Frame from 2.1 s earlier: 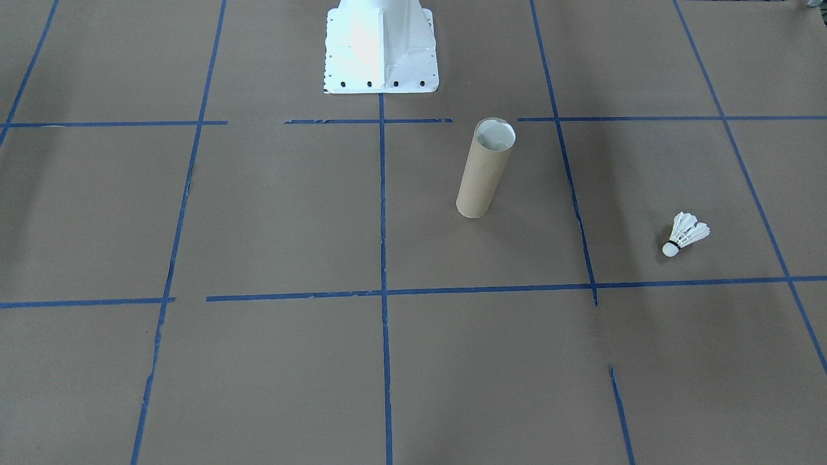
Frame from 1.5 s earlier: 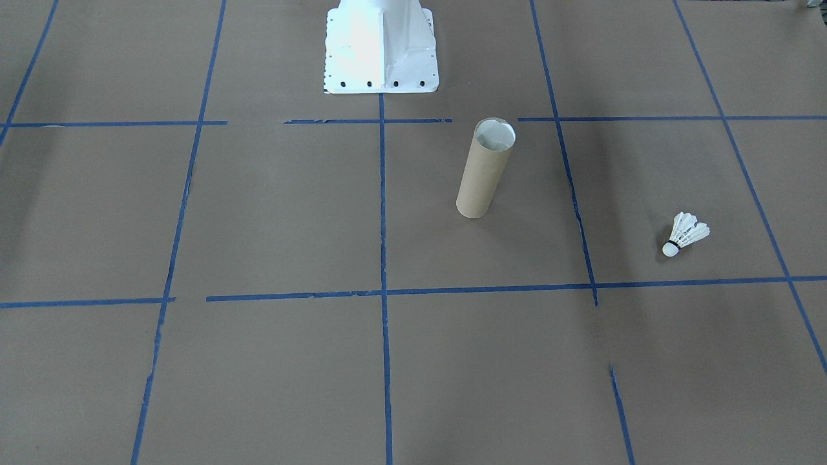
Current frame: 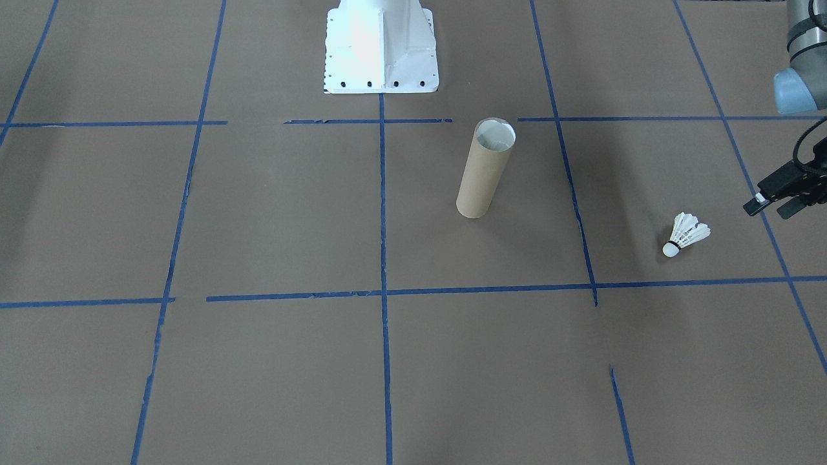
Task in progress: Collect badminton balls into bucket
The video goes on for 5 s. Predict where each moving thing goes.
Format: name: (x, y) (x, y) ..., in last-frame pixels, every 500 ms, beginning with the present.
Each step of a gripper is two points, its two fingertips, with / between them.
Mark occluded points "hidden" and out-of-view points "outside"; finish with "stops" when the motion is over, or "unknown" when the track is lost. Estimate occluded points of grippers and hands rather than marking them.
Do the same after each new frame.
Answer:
white feather shuttlecock: (686, 234) (686, 234) (686, 234) (686, 234) (686, 234) (686, 234) (686, 234) (683, 231) (677, 222) (670, 214) (659, 200)
black two-finger gripper: (748, 211)/(783, 214) (741, 213)/(771, 215) (734, 216)/(759, 215) (716, 218)/(735, 218) (693, 221)/(705, 222) (688, 225)/(698, 226) (683, 228)/(691, 230) (677, 227)/(684, 229) (670, 219)/(677, 221) (663, 211)/(669, 213) (652, 195)/(657, 197)

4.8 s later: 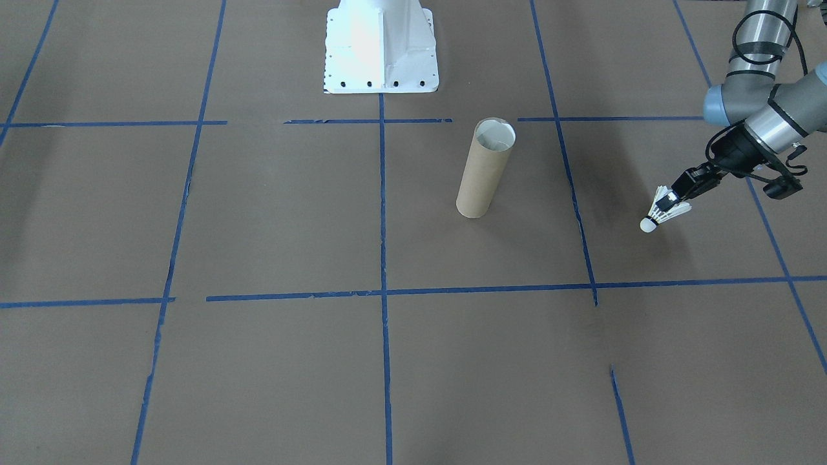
white feather shuttlecock: (665, 209) (648, 184) (631, 159) (622, 140) (613, 122) (581, 106) (545, 90) (528, 91) (519, 100) (513, 106) (510, 110)
black two-finger gripper: (659, 207)/(664, 208) (641, 177)/(647, 179) (624, 148)/(629, 150) (611, 126)/(616, 129) (600, 107)/(605, 110) (565, 95)/(570, 97) (527, 85)/(532, 85) (509, 89)/(514, 88) (500, 99)/(506, 97) (495, 106)/(501, 102) (491, 108)/(500, 103)

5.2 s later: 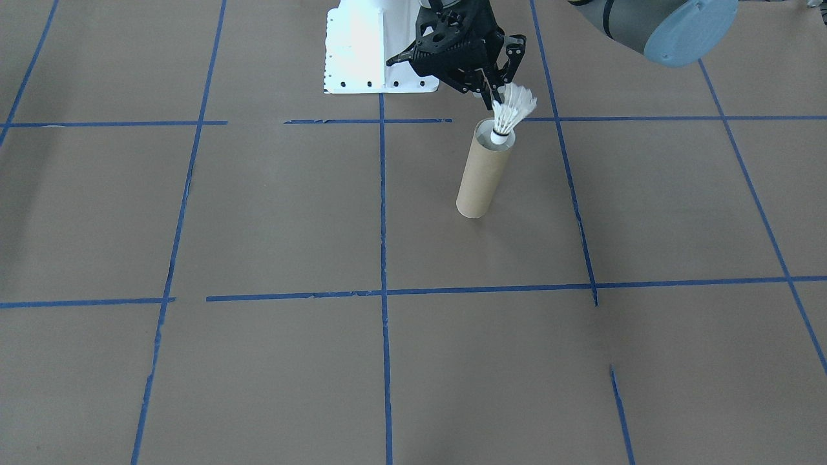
white feather shuttlecock: (509, 111) (501, 124) (494, 136) stops
black two-finger gripper: (490, 108)/(500, 103) (497, 117)/(540, 113) (511, 128)/(585, 126) (607, 173)/(680, 184) (689, 212)/(760, 232) outside outside outside outside outside outside

